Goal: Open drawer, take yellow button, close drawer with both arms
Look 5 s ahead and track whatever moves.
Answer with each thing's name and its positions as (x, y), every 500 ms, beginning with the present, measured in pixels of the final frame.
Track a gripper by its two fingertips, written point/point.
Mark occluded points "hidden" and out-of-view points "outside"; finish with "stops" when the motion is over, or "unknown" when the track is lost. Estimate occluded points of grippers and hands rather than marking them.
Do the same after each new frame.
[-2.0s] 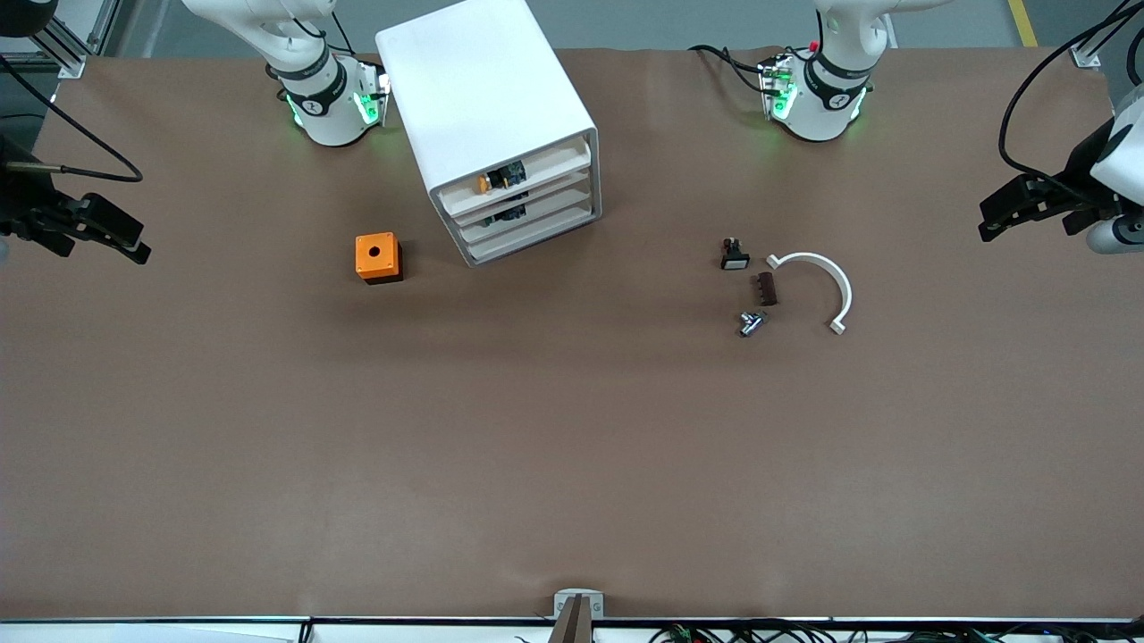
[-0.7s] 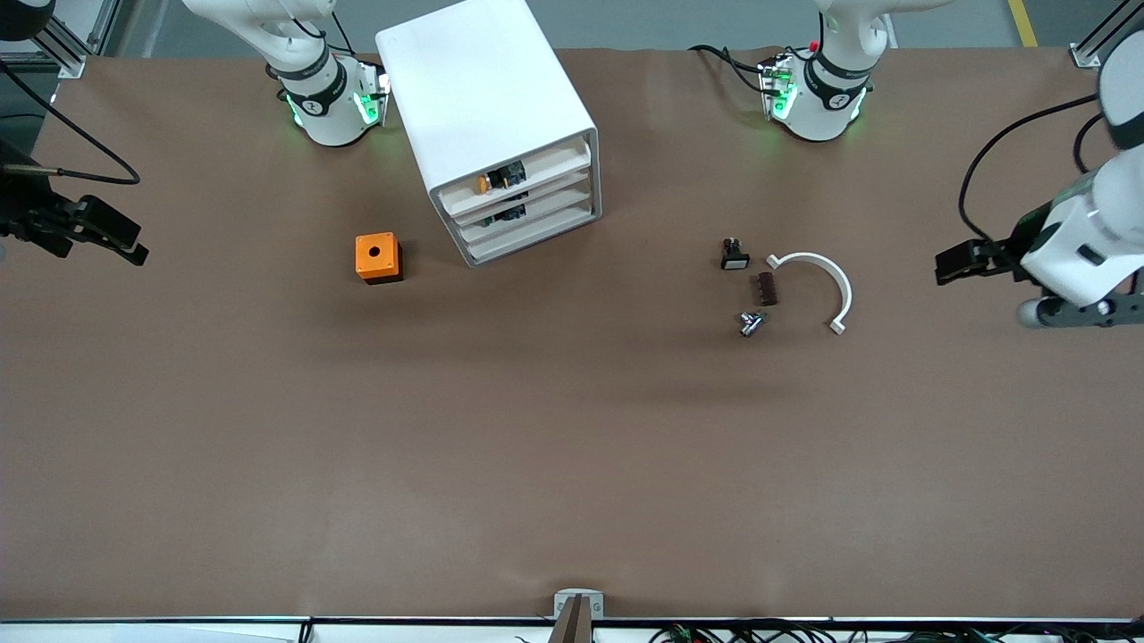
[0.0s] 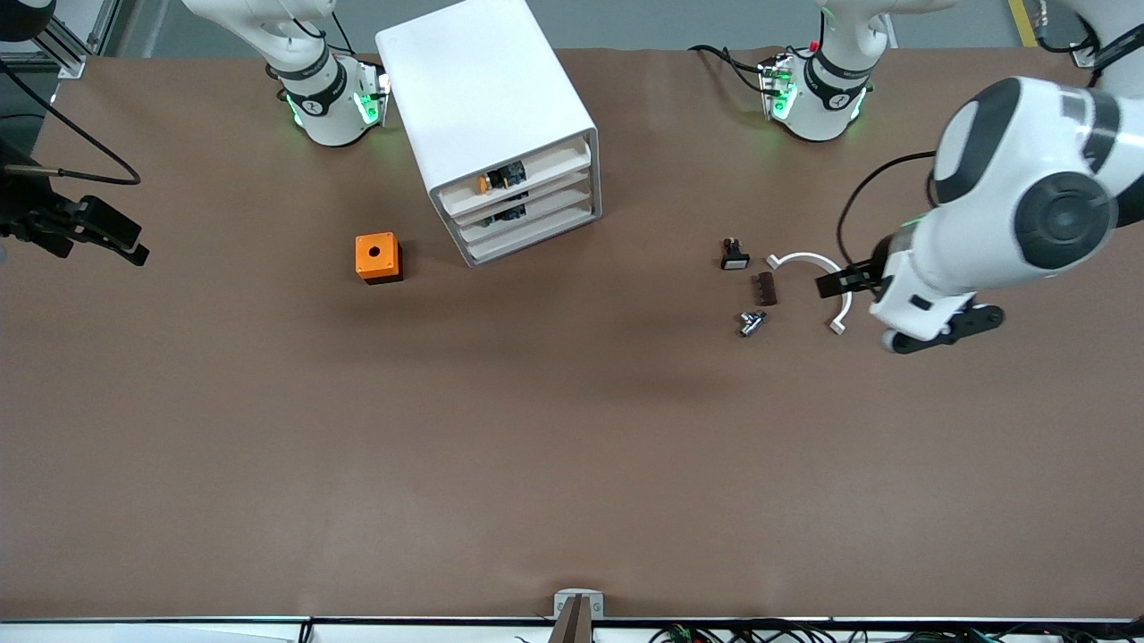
yellow push button: (502, 177) (502, 177) (502, 177) (502, 177) (502, 177) (502, 177) (502, 177) (508, 191) (533, 233) (537, 245) (536, 246)
white drawer: (488, 111) (488, 111) (488, 111) (488, 111) (488, 111) (488, 111) (488, 111) (494, 123) (514, 162) (520, 174) (520, 175)
robot's left gripper: (828, 283)/(889, 264) (773, 269)/(823, 235) (713, 258)/(746, 209) (663, 236)/(671, 181) (614, 210)/(609, 167) (578, 183)/(569, 155) (563, 164)/(558, 149) (567, 176)/(565, 170) (599, 228)/(597, 222) (605, 251)/(601, 231) (638, 290)/(631, 249)
robot's right gripper: (72, 251)/(142, 259) (72, 251)/(142, 259) (73, 251)/(142, 259) (73, 251)/(143, 259) (74, 251)/(143, 259) (74, 251)/(144, 259) (74, 251)/(144, 259) (80, 256)/(149, 264) (125, 253)/(188, 269) (284, 234)/(334, 266) (427, 214)/(467, 253)

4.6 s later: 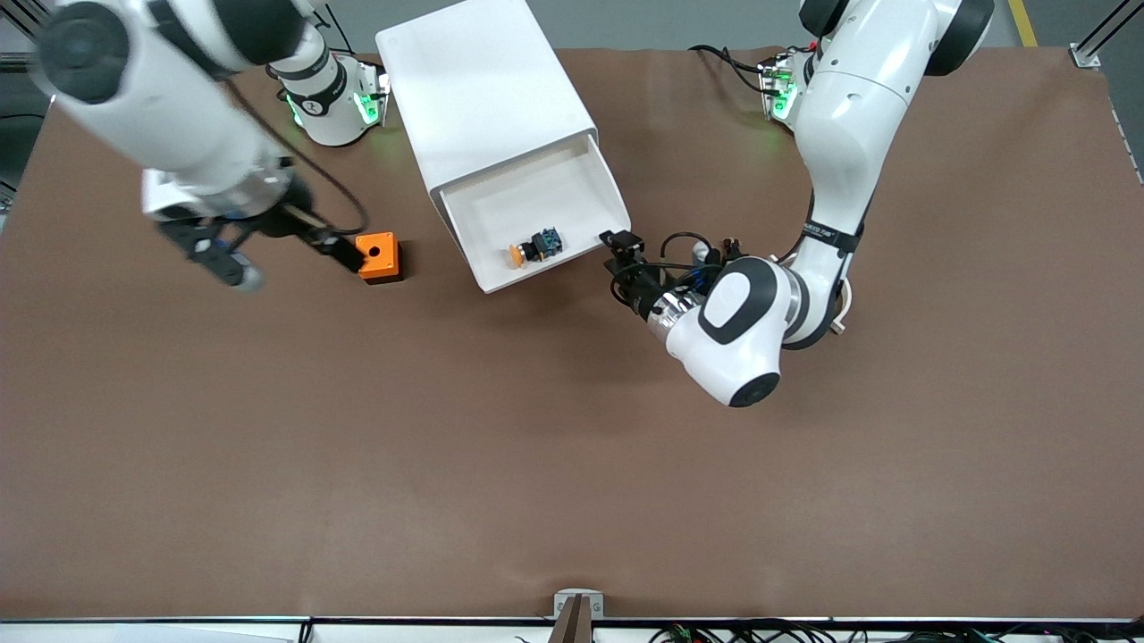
yellow push button: (536, 246) (536, 246) (536, 246) (536, 246) (535, 247) (515, 258) (407, 315) (258, 370) (206, 409) (225, 420) (240, 423)
white drawer: (520, 175) (520, 175) (520, 175) (520, 175) (520, 175) (520, 175) (520, 175) (520, 175) (520, 175) (519, 173) (506, 147)
robot's left gripper: (609, 258)/(604, 233) (648, 296)/(642, 255) (734, 328)/(734, 281) (781, 331)/(783, 280) (781, 336)/(796, 281) (768, 342)/(792, 290) (746, 347)/(778, 299) (695, 350)/(737, 312) (606, 326)/(654, 301) (567, 290)/(616, 272) (540, 244)/(589, 227)
robot's right gripper: (313, 230)/(361, 265) (445, 209)/(483, 248) (512, 203)/(545, 242) (525, 221)/(554, 260) (535, 237)/(549, 256) (519, 244)/(535, 260) (412, 299)/(432, 314) (252, 350)/(275, 359) (198, 397)/(221, 399) (216, 413)/(237, 413) (230, 414)/(251, 414)

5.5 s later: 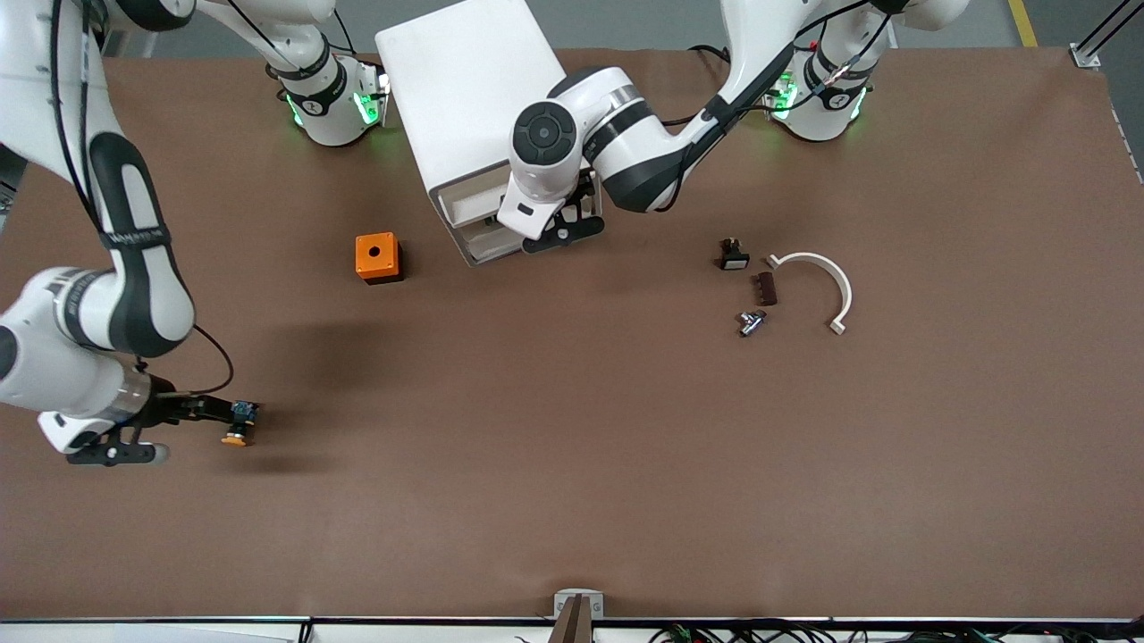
robot's left gripper: (522, 211)/(571, 196) (517, 201)/(565, 185) (552, 250)/(599, 227) (673, 329)/(719, 293) (820, 331)/(875, 298) (919, 308)/(986, 282) (964, 250)/(1042, 232) (984, 205)/(1063, 200) (960, 170)/(1039, 166) (950, 183)/(1028, 180) (959, 197)/(1034, 189)
robot's right gripper: (178, 418)/(227, 417) (102, 373)/(163, 367) (57, 273)/(124, 272) (69, 264)/(136, 264) (70, 264)/(138, 264) (68, 264)/(139, 264) (69, 264)/(140, 263) (74, 264)/(145, 263) (72, 264)/(143, 263) stops

